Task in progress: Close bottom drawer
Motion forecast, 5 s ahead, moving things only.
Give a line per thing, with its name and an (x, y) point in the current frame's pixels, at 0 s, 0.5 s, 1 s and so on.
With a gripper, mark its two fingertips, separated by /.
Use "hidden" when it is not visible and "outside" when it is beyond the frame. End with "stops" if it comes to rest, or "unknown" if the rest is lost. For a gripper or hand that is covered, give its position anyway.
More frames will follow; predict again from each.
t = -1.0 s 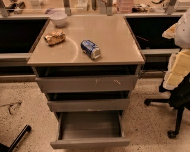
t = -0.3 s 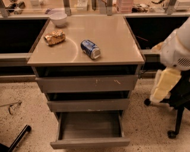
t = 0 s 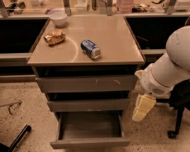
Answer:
robot gripper with yellow fingers: (137, 120)/(134, 116) (138, 126)/(134, 122) (136, 143)/(133, 139) outside outside outside outside outside outside outside outside

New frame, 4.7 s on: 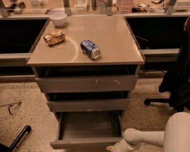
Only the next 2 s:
gray drawer: (90, 130) (90, 128) (90, 125) (90, 123) (90, 120)

